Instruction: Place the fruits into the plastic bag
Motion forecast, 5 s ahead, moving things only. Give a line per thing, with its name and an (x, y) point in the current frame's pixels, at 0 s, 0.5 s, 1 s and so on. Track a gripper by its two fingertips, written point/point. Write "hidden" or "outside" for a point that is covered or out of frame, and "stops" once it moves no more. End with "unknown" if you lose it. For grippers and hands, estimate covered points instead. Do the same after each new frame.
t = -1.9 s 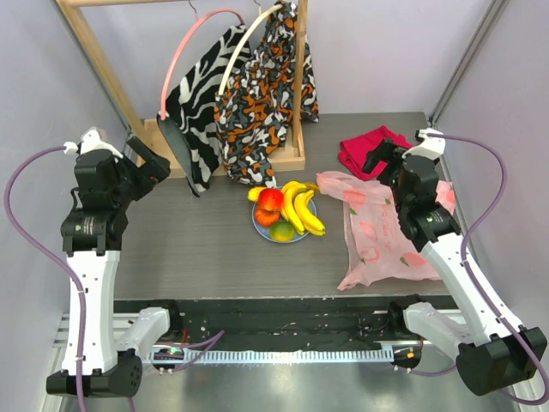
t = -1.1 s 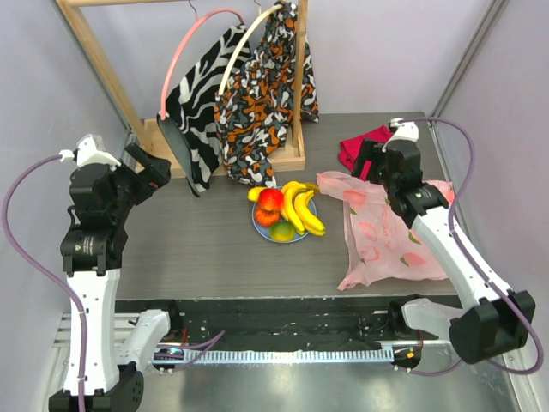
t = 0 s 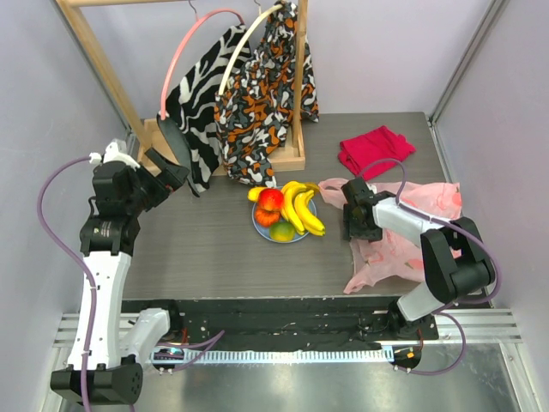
pink plastic bag: (399, 232) (397, 230) (400, 227) (395, 203) (342, 167) (296, 168) (281, 175) (282, 178) (315, 190) (329, 197) (330, 197)
robot's left gripper: (163, 188)/(186, 169) (163, 190)/(187, 172) (164, 190)/(187, 172) (164, 188)/(187, 169) (189, 161)/(211, 152) (216, 168)/(235, 158) (224, 164)/(236, 149) (233, 154)/(242, 140) (231, 156)/(242, 143) (225, 178)/(240, 164) (219, 186)/(237, 173)
robot's right gripper: (351, 240)/(370, 240) (348, 236)/(362, 237) (351, 232)/(354, 232) (371, 198)/(371, 198) (337, 136)/(337, 136) (265, 161)/(265, 161) (247, 168)/(247, 168) (246, 171)/(246, 171) (246, 171)/(246, 171) (283, 184)/(297, 179) (291, 209)/(309, 199)

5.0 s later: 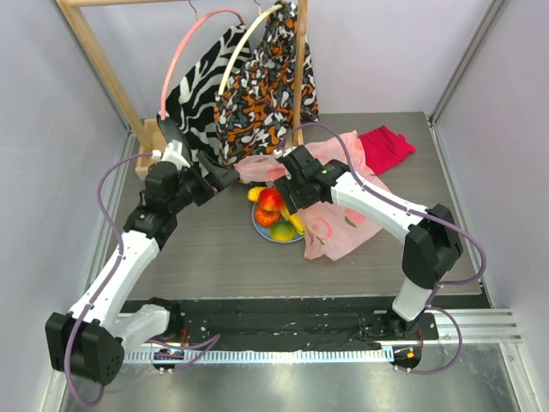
pink plastic bag: (330, 197) (330, 197) (335, 184) (312, 151) (254, 179) (235, 196) (236, 197) (236, 197) (241, 200) (229, 189) (203, 209)
robot's left gripper: (219, 186)/(237, 173) (214, 190)/(234, 176) (215, 185)/(235, 172) (223, 165)/(241, 154) (205, 150)/(222, 136) (194, 164)/(210, 146) (207, 162)/(219, 143) (212, 159)/(223, 141) (226, 149)/(227, 148) (177, 162)/(178, 161) (135, 177)/(136, 177)
robot's right gripper: (291, 209)/(309, 199) (299, 209)/(305, 206) (317, 188)/(317, 188) (319, 134)/(319, 134) (229, 177)/(229, 177) (220, 176)/(220, 176) (219, 182)/(220, 182) (220, 182)/(220, 182) (235, 179)/(236, 179) (261, 166)/(262, 165) (246, 183)/(247, 183)

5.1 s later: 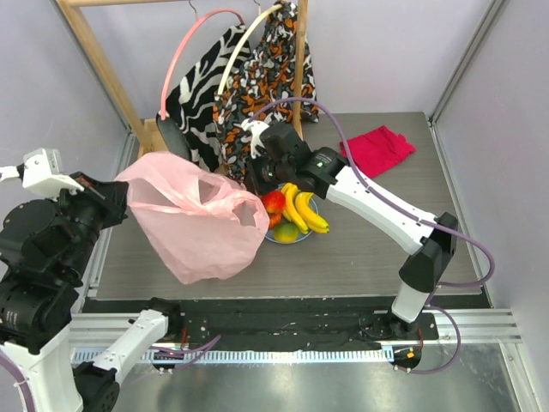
pink plastic bag: (196, 216) (217, 215) (219, 212) (215, 215) (216, 213) (218, 213) (217, 211) (201, 209) (189, 213) stops
robot's left gripper: (125, 180)/(126, 180) (136, 197)/(173, 187) (142, 145)/(184, 152) (158, 122)/(197, 130) (149, 140)/(188, 146) (175, 145)/(192, 147) (172, 147)/(173, 147) (139, 152)/(140, 152) (125, 162)/(126, 162) (118, 165)/(119, 164) (119, 164)/(121, 163)
robot's right gripper: (244, 188)/(244, 188) (234, 191)/(234, 191) (233, 195)/(233, 195) (233, 196)/(233, 196) (235, 193)/(235, 193) (235, 193)/(236, 193) (238, 196)/(254, 184) (234, 181)/(251, 168) (292, 156)/(316, 154) (278, 190)/(299, 186) (268, 199)/(289, 195)

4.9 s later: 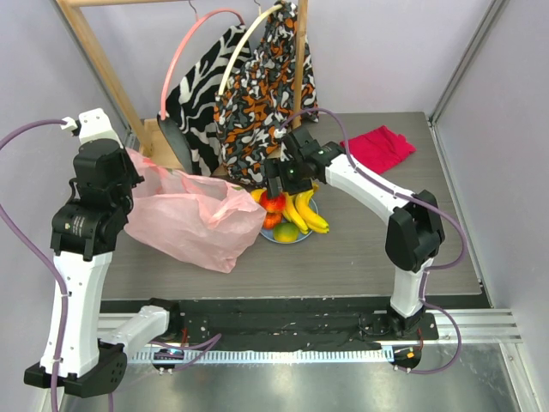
pink plastic bag: (189, 214) (189, 214) (189, 214) (189, 214) (190, 213) (192, 213) (196, 214) (198, 215) (201, 215) stops
red apple: (273, 202) (273, 202) (273, 202) (273, 202) (289, 178) (291, 154) (239, 150) (197, 182) (187, 180) (185, 179) (201, 194)
robot's left gripper: (119, 164)/(121, 163) (119, 165)/(121, 165) (120, 165)/(121, 165) (121, 165)/(122, 165) (120, 165)/(121, 165) (124, 164)/(125, 163) (129, 163)/(130, 163) (133, 162)/(134, 162) (138, 166)/(140, 166) (155, 168)/(156, 167) (163, 170)/(164, 169)
robot's right gripper: (268, 198)/(290, 194) (265, 202)/(287, 197) (264, 203)/(287, 199) (266, 203)/(284, 200) (277, 185)/(297, 181) (291, 155)/(313, 151) (233, 157)/(251, 144) (197, 192)/(210, 174) (187, 188)/(199, 170) (183, 187)/(198, 172) (186, 192)/(201, 177)

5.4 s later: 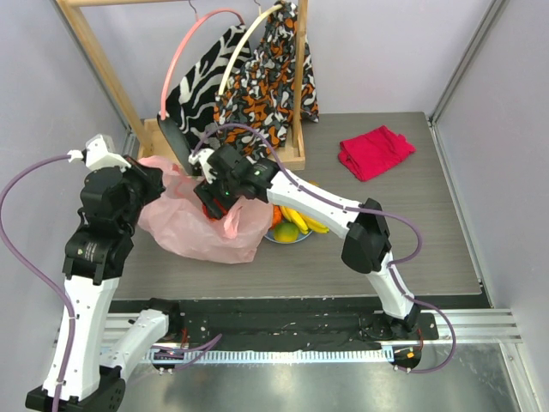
red apple: (214, 207) (225, 212) (226, 212) hidden hidden hidden hidden hidden hidden hidden hidden
robot's left gripper: (157, 170)/(158, 169) (144, 174)/(145, 173) (138, 180)/(139, 180) (131, 182)/(132, 181) (129, 180)/(130, 180) (131, 179)/(132, 178) stops
robot's right gripper: (212, 214)/(226, 199) (230, 217)/(244, 201) (224, 221)/(238, 206) (214, 226)/(231, 205) (197, 212)/(214, 192) (226, 153)/(242, 139) (299, 164)/(319, 163) (304, 200)/(321, 198) (302, 217)/(316, 212) (307, 218)/(317, 214) (310, 219)/(320, 215)

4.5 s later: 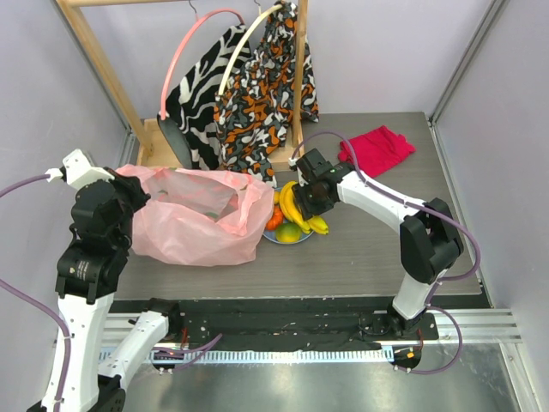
yellow banana bunch: (311, 213) (317, 213) (327, 186) (279, 158) (229, 179) (216, 196) (204, 197) (200, 209) (212, 223) (208, 223) (204, 215)
robot's left gripper: (134, 178)/(135, 177) (134, 178)/(135, 177) (135, 178)/(136, 177) (135, 178)/(136, 177) (137, 176)/(138, 175) (136, 176)/(137, 175) (137, 174)/(138, 173) (138, 175)/(139, 174) (141, 177)/(142, 176) (137, 184)/(138, 183) (145, 184)/(146, 183)
robot's right gripper: (307, 218)/(317, 214) (311, 219)/(321, 215) (330, 197)/(341, 195) (281, 143)/(290, 141) (231, 196)/(235, 190) (220, 209)/(224, 200) (214, 202)/(217, 192) (203, 216)/(205, 204) (220, 239)/(222, 229) (212, 233)/(215, 222) (207, 231)/(211, 220)

